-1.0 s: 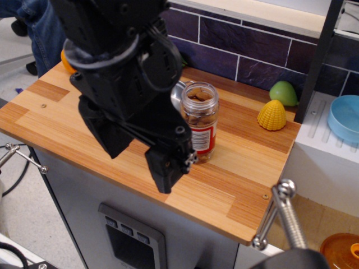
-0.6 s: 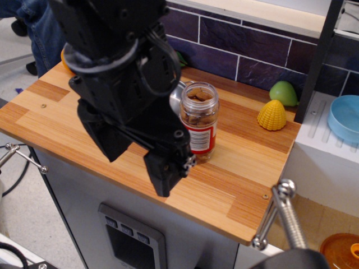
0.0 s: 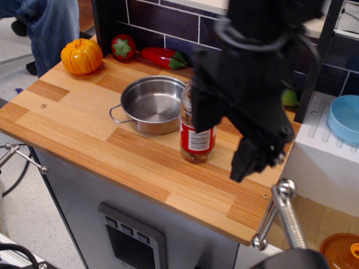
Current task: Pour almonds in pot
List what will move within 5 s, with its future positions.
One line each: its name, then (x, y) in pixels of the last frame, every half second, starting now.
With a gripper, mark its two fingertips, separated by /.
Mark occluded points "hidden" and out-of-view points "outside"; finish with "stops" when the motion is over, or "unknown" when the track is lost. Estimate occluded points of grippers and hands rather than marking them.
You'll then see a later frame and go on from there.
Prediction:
clear almond jar with red label: (199, 123) (199, 123) (199, 123) (199, 123) (199, 123) (194, 123) (173, 123) (173, 116) (183, 100) (192, 97) (200, 94)
small steel pot: (155, 104) (155, 104) (155, 104) (155, 104) (155, 104) (155, 104) (155, 104) (154, 101) (151, 97) stops
black robot gripper: (200, 131)/(236, 180) (260, 156)/(263, 217) (280, 193)/(264, 230) (262, 165)/(241, 196) (243, 136)/(219, 163) (217, 119)/(192, 142) (188, 108)/(162, 132) (176, 96)/(150, 118) (178, 87)/(158, 105) (187, 88)/(169, 106) (196, 90)/(181, 108)

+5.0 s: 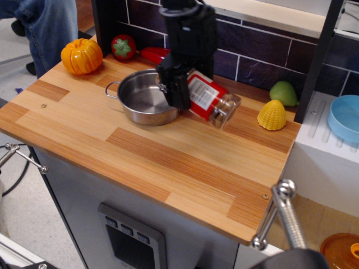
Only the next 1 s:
clear almond jar with red label: (200, 94) (195, 62) (199, 38)
black robot gripper: (196, 90)/(181, 108) (192, 61)/(177, 77) (196, 37)/(181, 57)

